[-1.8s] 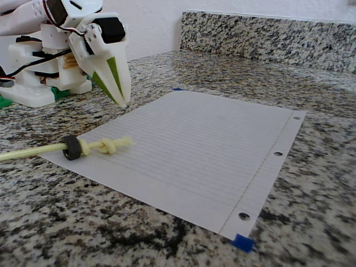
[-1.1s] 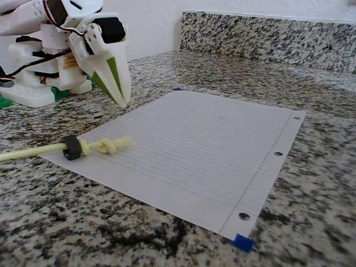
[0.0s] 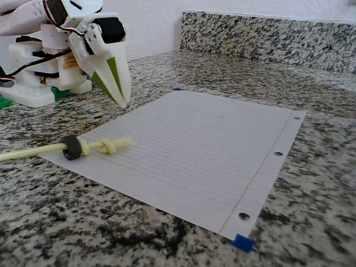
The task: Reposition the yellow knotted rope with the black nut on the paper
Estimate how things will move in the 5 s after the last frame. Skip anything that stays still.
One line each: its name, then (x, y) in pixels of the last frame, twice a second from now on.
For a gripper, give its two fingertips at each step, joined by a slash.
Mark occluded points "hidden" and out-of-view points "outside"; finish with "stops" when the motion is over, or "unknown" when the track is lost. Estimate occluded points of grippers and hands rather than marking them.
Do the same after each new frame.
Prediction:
yellow knotted rope with black nut: (65, 149) (65, 149) (65, 149) (65, 149) (65, 149) (65, 149) (65, 149) (65, 149) (64, 148) (63, 148) (59, 141)
white gripper with green markings: (123, 107)/(127, 105) (123, 107)/(128, 105) (124, 102)/(128, 100) (126, 77)/(131, 75) (122, 82)/(127, 82) (113, 107)/(119, 110) (105, 132)/(112, 138) (102, 145)/(109, 153) (103, 148)/(110, 156) (103, 139)/(110, 147) (104, 133)/(111, 141)

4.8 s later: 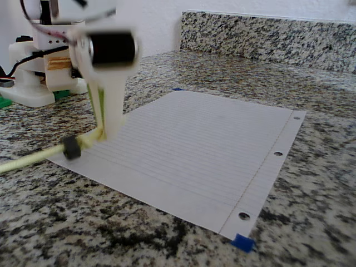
yellow knotted rope with black nut: (62, 148) (53, 131) (44, 114) (36, 97) (93, 101) (133, 104) (147, 104) (156, 105) (160, 107) (164, 109) (164, 114)
white gripper with green markings: (104, 133)/(111, 141) outside outside outside outside (172, 48)/(185, 43) (181, 53)/(193, 47) (187, 57)/(198, 51) (192, 62)/(202, 56) (195, 66)/(204, 60) (189, 72)/(200, 65)

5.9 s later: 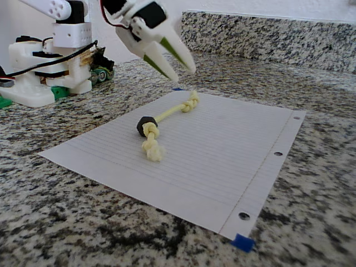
yellow knotted rope with black nut: (164, 123) (164, 123) (164, 123) (164, 123) (164, 123) (164, 123) (152, 115) (138, 104) (114, 93) (77, 81) (76, 82)
white gripper with green markings: (177, 81)/(194, 73) (154, 94)/(182, 87) (131, 108)/(170, 100) (126, 128)/(167, 122) (134, 150)/(168, 145) (137, 152)/(167, 149) (126, 117)/(154, 112) (112, 74)/(139, 65) (104, 47)/(130, 37) outside outside

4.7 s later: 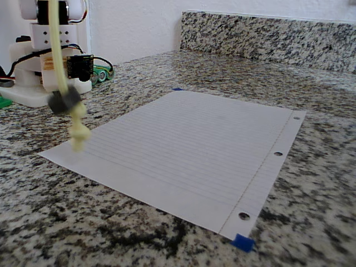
yellow knotted rope with black nut: (62, 77) (86, 86) (109, 94) (130, 102) (138, 104) (144, 107) (147, 109) (146, 115) (144, 121) stops
white gripper with green markings: outside outside outside (175, 33)/(184, 22) (179, 45)/(189, 37) (183, 54)/(192, 46) (185, 59)/(194, 46) (184, 59)/(190, 50) (176, 61)/(179, 59) (149, 88)/(154, 86) (122, 114)/(128, 113)

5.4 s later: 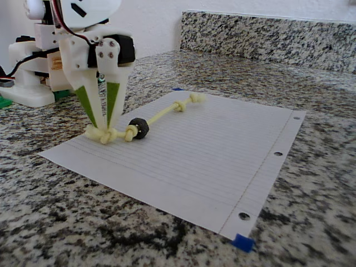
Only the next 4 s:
white gripper with green markings: (101, 135)/(108, 134) (101, 129)/(107, 127) (107, 121)/(112, 119) (117, 112)/(121, 109) (126, 103)/(131, 100) (125, 104)/(129, 101) (120, 107)/(124, 105) (117, 110)/(121, 107) (117, 110)/(121, 107)

